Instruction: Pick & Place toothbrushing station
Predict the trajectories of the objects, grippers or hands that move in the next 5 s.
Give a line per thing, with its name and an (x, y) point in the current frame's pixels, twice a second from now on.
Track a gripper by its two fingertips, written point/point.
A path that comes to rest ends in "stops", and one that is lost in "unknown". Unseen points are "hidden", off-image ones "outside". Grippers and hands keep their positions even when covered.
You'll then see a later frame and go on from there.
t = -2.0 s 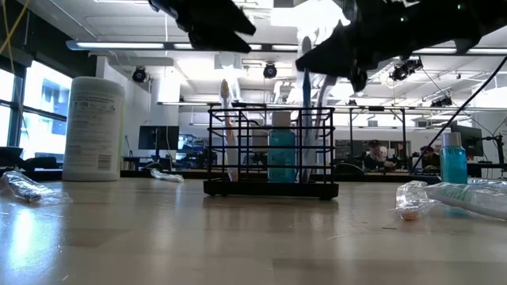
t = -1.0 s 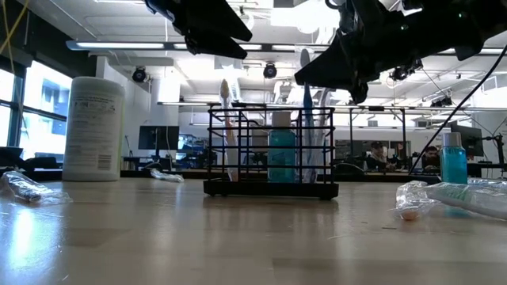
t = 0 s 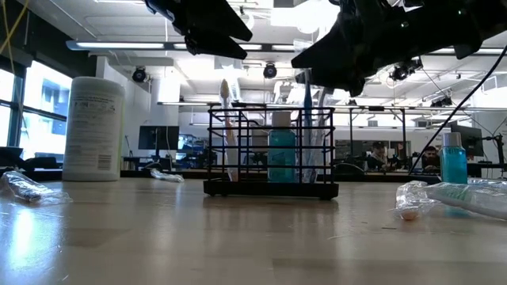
robot's left gripper: (246, 55)/(251, 38) (246, 55)/(251, 38) (245, 56)/(250, 39) (240, 63)/(243, 49) (241, 62)/(244, 47) (237, 67)/(241, 52) (235, 70)/(238, 55) (232, 72)/(235, 58) (229, 76)/(230, 62) (227, 79)/(227, 66) (227, 79)/(227, 66)
robot's right gripper: (293, 64)/(296, 78) (293, 60)/(297, 74) (310, 16)/(308, 35) (394, 23)/(381, 43) (424, 88)/(431, 96) (433, 118)/(445, 120) (440, 132)/(453, 131) (447, 132)/(461, 130) (485, 128)/(502, 126) (478, 167)/(497, 168) (453, 162)/(473, 163)

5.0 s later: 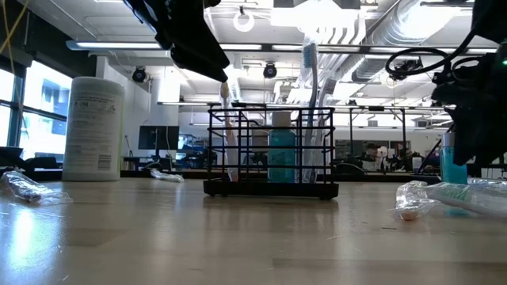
small blue mouthwash bottle: (454, 165) (454, 165) (454, 165) (451, 165) (472, 117) (461, 57) (406, 11) (368, 17) (344, 25) (333, 29) (330, 30)
robot's left gripper: (227, 79)/(227, 66) (227, 79)/(227, 64) (227, 79)/(226, 65) (227, 79)/(226, 65) (227, 78)/(225, 62) (243, 40)/outside (298, 4)/outside outside outside (327, 12)/outside (340, 19)/outside
robot's right gripper: (453, 162)/(473, 163) (439, 165)/(461, 166) (439, 185)/(460, 182) (449, 185)/(454, 184) (479, 171)/(483, 169) (476, 57)/(472, 65) (398, 30)/(394, 39) (366, 39)/(363, 48) (338, 48)/(336, 56) (322, 53)/(320, 59) (323, 53)/(321, 59)

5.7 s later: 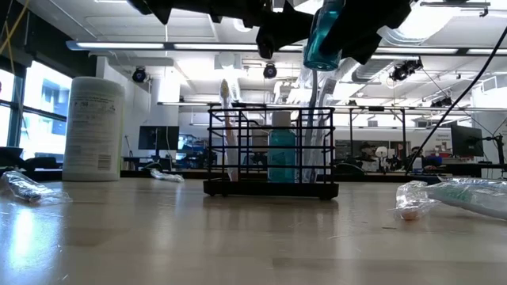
small blue mouthwash bottle: (326, 32) (326, 32) (327, 33) (327, 34) (325, 37) (310, 26) (257, 11) (239, 18) (250, 44) (254, 65) (255, 65)
robot's left gripper: (336, 26)/outside (334, 26)/outside (338, 16)/(342, 6) (339, 16)/(342, 6) (339, 16)/(342, 7) (330, 24)/(333, 15) outside outside (259, 18)/(256, 9) (263, 45)/(261, 37) (263, 50)/(262, 43)
robot's right gripper: (320, 54)/(318, 61) (320, 53)/(319, 59) (320, 55)/(318, 61) (320, 56)/(317, 66) (318, 53)/(315, 69) (348, 79)/(346, 89) (372, 91)/(371, 94) (376, 73)/(376, 73) (378, 70)/(378, 70) (375, 67)/(375, 67) (375, 67)/(375, 67)

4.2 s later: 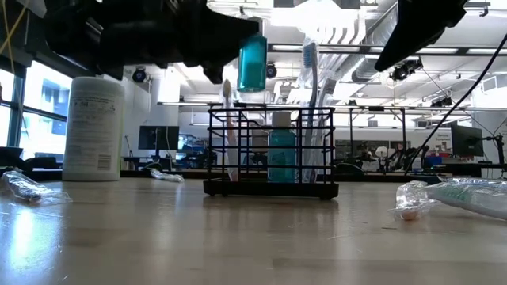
small blue mouthwash bottle: (253, 56) (254, 71) (256, 61) (273, 2) hidden hidden hidden hidden hidden hidden (326, 1)
robot's left gripper: (261, 35)/(258, 27) (263, 50)/(261, 43) (264, 40)/(262, 32) outside outside outside outside outside outside outside outside
robot's right gripper: (377, 70)/(377, 70) (375, 67)/(375, 67) (374, 67)/(374, 67) (345, 0)/(345, 0) outside outside outside outside outside outside outside

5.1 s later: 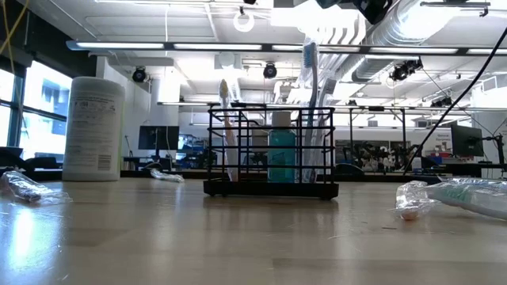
small blue mouthwash bottle: (326, 2) (324, 2) (324, 2) (324, 2) (325, 2) (320, 2) (276, 29) (257, 54) (254, 77) (254, 86) (253, 92)
robot's left gripper: outside outside outside outside outside outside (281, 17)/(282, 6) (264, 46)/(266, 39) (259, 77)/(262, 71) stops
robot's right gripper: outside outside outside/(320, 2) outside/(322, 6) outside/(323, 7) outside/(324, 13) (341, 13)/(339, 34) (341, 15)/(339, 32) stops

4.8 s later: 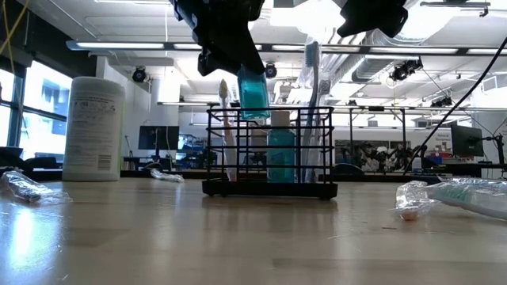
small blue mouthwash bottle: (253, 86) (254, 100) (256, 112) (256, 123) (256, 130) (255, 141) (254, 151) stops
robot's left gripper: (257, 81)/(261, 74) (259, 85)/(263, 79) (262, 106)/(266, 101) (261, 112)/(265, 107) (263, 123)/(266, 119) (262, 124)/(268, 117) (264, 124)/(269, 116) (268, 106)/(274, 96) (252, 57)/(256, 43) (90, 72)/(78, 59) (61, 127)/(42, 126)
robot's right gripper: (342, 18)/(341, 33) (342, 17)/(340, 33) (342, 17)/(340, 33) (342, 17)/(340, 33) (342, 18)/(340, 33) (342, 18)/(340, 34) (342, 18)/(340, 34) (342, 19)/(340, 34) (346, 24)/(344, 38) (349, 28)/(346, 42) (349, 27)/(347, 42)

